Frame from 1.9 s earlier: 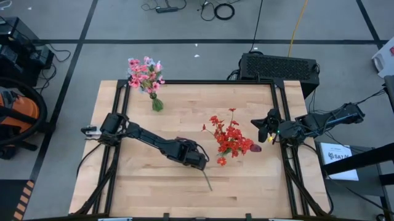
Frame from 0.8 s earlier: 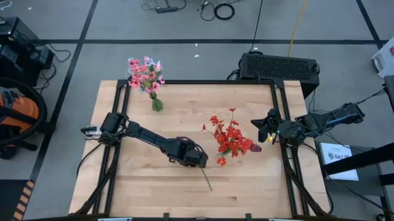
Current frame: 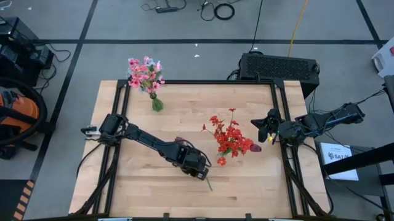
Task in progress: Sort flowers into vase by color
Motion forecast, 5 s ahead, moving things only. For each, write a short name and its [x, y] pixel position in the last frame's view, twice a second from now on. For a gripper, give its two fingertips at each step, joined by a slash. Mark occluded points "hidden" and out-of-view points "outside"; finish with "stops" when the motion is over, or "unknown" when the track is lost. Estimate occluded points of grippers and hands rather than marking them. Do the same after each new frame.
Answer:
robot's left gripper: [195, 172]/[197, 173] [196, 170]/[199, 171] [196, 167]/[200, 169] [191, 169]/[196, 172] [193, 155]/[198, 158] [203, 154]/[209, 156] [202, 162]/[207, 161] [194, 158]/[200, 156] [191, 155]/[197, 152] [189, 155]/[195, 153] [188, 158]/[190, 157]
robot's right gripper: [251, 121]/[251, 121] [251, 121]/[251, 121] [251, 122]/[251, 122] [252, 118]/[252, 118] [252, 117]/[252, 117] [243, 136]/[243, 136] [247, 134]/[247, 134] stops

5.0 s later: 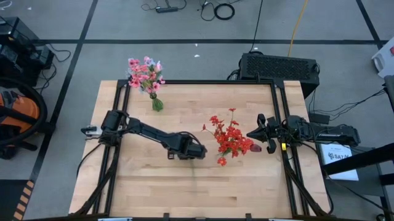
purple tulip with green stem: [191, 161] [191, 160] [202, 149] [208, 144] [206, 138] [207, 131] [211, 134] [215, 138] [214, 140] [212, 152] [216, 162]
robot's left gripper: [188, 158]/[190, 157] [192, 157]/[192, 157] [197, 142]/[197, 142] [219, 150]/[219, 150] [208, 149]/[208, 149] [212, 139]/[212, 139] [215, 140]/[215, 140] [219, 145]/[219, 146] [219, 146]/[219, 150] [210, 142]/[209, 148] [187, 128]/[188, 133]

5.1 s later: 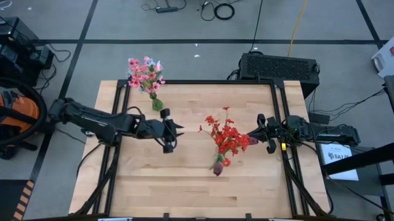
robot's left gripper: [184, 127]/[184, 133] [177, 129]/[178, 134] [163, 129]/[163, 134] [156, 126]/[156, 130] stops

